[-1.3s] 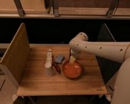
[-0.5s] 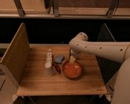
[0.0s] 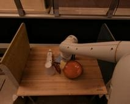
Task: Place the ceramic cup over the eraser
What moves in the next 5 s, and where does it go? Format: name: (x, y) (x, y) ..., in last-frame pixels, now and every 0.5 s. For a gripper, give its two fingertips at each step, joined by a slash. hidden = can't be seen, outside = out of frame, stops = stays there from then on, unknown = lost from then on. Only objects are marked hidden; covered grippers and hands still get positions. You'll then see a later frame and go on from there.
white ceramic cup: (49, 69) (49, 69) (49, 69) (49, 69) (49, 70) (48, 68) (51, 59) (58, 45) (62, 41) (69, 42) (73, 36)
robot's right gripper: (63, 67)/(68, 55) (59, 69)/(63, 56) (54, 71)/(57, 59) (47, 75)/(48, 63) (47, 74)/(47, 65) (47, 69)/(47, 67) (46, 59)/(46, 58) (56, 45)/(56, 44) (61, 40)/(61, 39) (67, 42)/(67, 41) (72, 35)/(73, 34)

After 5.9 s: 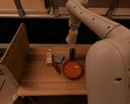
white ceramic cup: (72, 37) (76, 39) (73, 43) (72, 46) (72, 46) (72, 47) (72, 50) (72, 52) stops
robot's right gripper: (72, 35)/(72, 35) (76, 38)/(76, 37) (73, 41)/(74, 40) (72, 43)/(73, 43) (72, 44)/(73, 43) (72, 44)/(73, 44) (72, 48)/(72, 48) (71, 51)/(72, 50) (71, 52)/(72, 51) (69, 54)/(74, 48) (68, 55)/(74, 47)

